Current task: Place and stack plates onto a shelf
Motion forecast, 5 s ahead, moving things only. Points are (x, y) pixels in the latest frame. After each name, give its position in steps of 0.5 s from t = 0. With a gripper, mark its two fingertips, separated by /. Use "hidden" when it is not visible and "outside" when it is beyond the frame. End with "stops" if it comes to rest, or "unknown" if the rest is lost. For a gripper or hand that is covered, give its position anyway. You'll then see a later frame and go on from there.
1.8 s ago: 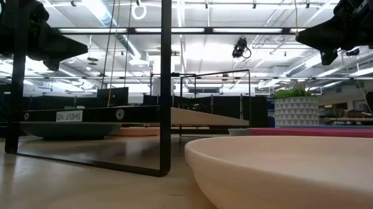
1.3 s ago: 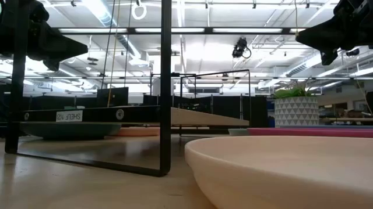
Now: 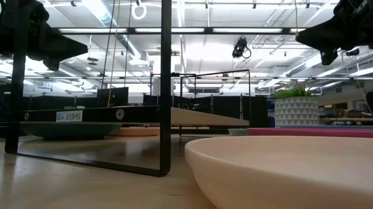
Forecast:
magenta plate: (333, 137) (333, 137) (333, 137) (333, 137) (333, 137) (333, 137) (333, 137) (333, 137) (333, 137) (333, 137) (332, 126)
robot's right gripper: (298, 35)/(296, 39) (298, 35)/(296, 39) (298, 35)/(296, 39) (298, 35)/(296, 39) (298, 35)/(296, 39) (298, 28)/(296, 32) (292, 47)/(291, 50) (318, 94)/(314, 97) outside outside outside

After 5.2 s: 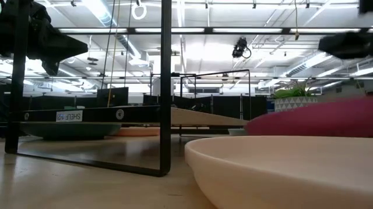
magenta plate: (331, 121) (324, 79) (300, 48) (246, 85) (213, 109) (215, 111) stops
blue plate: hidden (337, 132) (337, 132) (337, 132) (337, 132) (337, 132) (337, 132) (336, 128) (331, 132) (333, 129) (276, 80)
robot's right gripper: outside outside (356, 38)/(354, 38) (253, 92)/(252, 91) (234, 113)/(233, 112) (243, 101)/(239, 99) (309, 101)/(303, 97) (344, 130)/(339, 126) (349, 134)/(344, 130) (356, 130)/(355, 129) (314, 59)/(313, 59)

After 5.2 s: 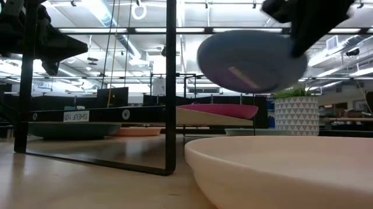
blue plate: (252, 61) (228, 87) (215, 106) stops
pale peach plate: (321, 173) (321, 173) (321, 173) (321, 173) (321, 173) (321, 173) (321, 173) (321, 173) (324, 172) (348, 166) (304, 112)
robot's left gripper: (87, 48)/(86, 46) (87, 48)/(86, 46) (87, 49)/(86, 47) (87, 49)/(86, 47) (87, 49)/(86, 47) (88, 40)/(87, 38) (88, 36)/(87, 34) (82, 21)/(81, 18) (82, 19)/(75, 10) (83, 6)/outside outside
robot's right gripper: (289, 59)/(289, 59) (243, 87)/(242, 87) (245, 82)/(240, 81) (291, 90)/(285, 88) (317, 113)/(308, 113) (330, 101)/(316, 103) (323, 85)/(313, 90) (340, 120)/(327, 124) (349, 145)/(337, 145) (361, 150)/(360, 150) (314, 82)/(314, 83)

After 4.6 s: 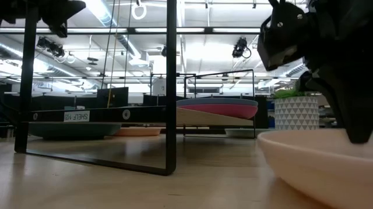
pale peach plate: (353, 165) (292, 99) (223, 66) (168, 79) (154, 90) (159, 100) stops
dark green plate: (70, 130) (70, 130) (70, 130) (70, 130) (70, 130) (70, 130) (70, 130) (70, 130) (70, 130) (67, 130) (82, 124)
orange plate: (135, 131) (135, 131) (135, 131) (135, 131) (135, 131) (135, 131) (135, 131) (135, 131) (135, 131) (135, 131) (151, 131)
robot's left gripper: (84, 3)/outside outside outside outside outside (98, 7)/(94, 1) (107, 72)/(107, 70) (109, 103)/(110, 100) (115, 114)/(115, 114) (107, 128)/(108, 131) (85, 128)/(85, 128)
robot's right gripper: (359, 143)/(358, 143) (297, 77)/(297, 77) (222, 65)/(222, 65) (170, 87)/(170, 87) (158, 88)/(158, 89) (170, 67)/(170, 68) (199, 36)/(200, 38) (236, 66)/(235, 66) (259, 68)/(258, 67) (263, 65)/(262, 64) (263, 65)/(262, 64)

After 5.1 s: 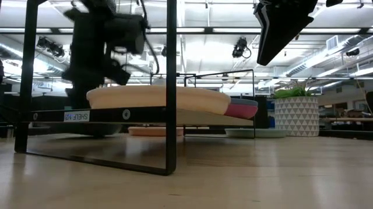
dark green plate: (86, 122) (145, 59) (197, 70) (205, 85) (212, 98) stops
robot's left gripper: (81, 121)/(81, 121) (117, 53)/(117, 53) (161, 69)/(161, 69) (184, 92)/(184, 92) (186, 92)/(182, 93) (183, 56)/(180, 54) (174, 60)/(172, 58) (153, 81)/(151, 80) (136, 104)/(135, 105) (137, 118)/(135, 120) (139, 129)/(136, 132)
robot's right gripper: (264, 65)/(262, 64) (282, 55)/(280, 54) (292, 51)/(291, 51) (289, 50)/(289, 51) (280, 17)/(279, 19) outside outside outside outside stops

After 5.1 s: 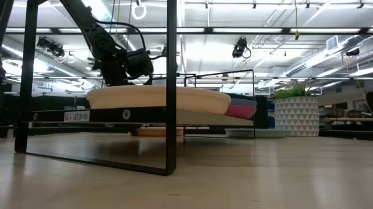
pale peach plate: (159, 100) (159, 100) (159, 100) (159, 100) (159, 100) (160, 101) (163, 101) (166, 101) stops
orange plate: (156, 131) (147, 129) hidden (142, 52) (145, 40) (152, 57) (161, 75) (165, 83) (167, 86) stops
robot's left gripper: (139, 131)/(136, 134) (135, 134)/(135, 134) (124, 110)/(124, 110) (116, 47)/(115, 47) (92, 21)/(91, 20) (95, 51)/(94, 51) (110, 53)/(98, 53) (125, 51)/(110, 50) outside outside outside
robot's right gripper: outside outside outside outside outside outside outside outside outside (251, 36)/(249, 39) (268, 44)/(265, 47)

